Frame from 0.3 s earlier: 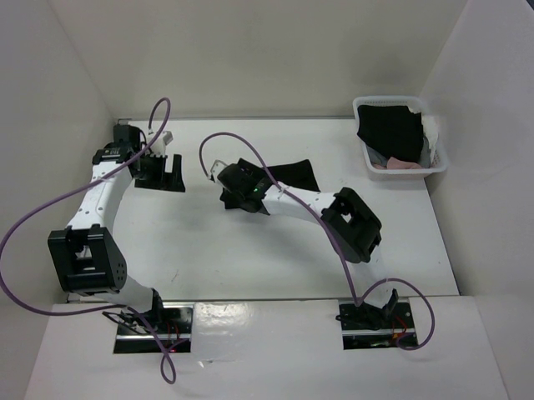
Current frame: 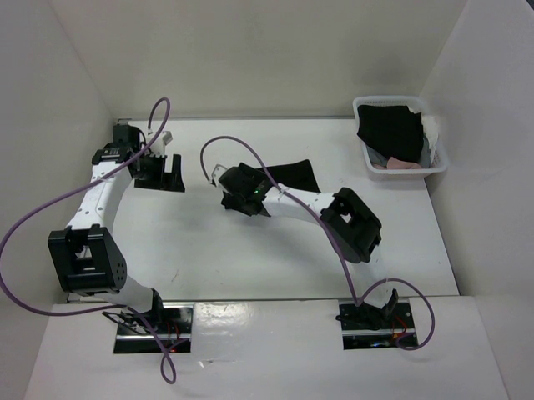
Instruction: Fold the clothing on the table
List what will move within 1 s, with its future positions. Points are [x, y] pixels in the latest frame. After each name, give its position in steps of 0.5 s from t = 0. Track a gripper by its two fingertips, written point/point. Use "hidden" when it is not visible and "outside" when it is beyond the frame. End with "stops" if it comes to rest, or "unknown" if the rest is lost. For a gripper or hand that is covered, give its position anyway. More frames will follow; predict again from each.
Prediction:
robot's right gripper: [250, 201]/[261, 178] [251, 202]/[262, 179] [257, 193]/[269, 171]

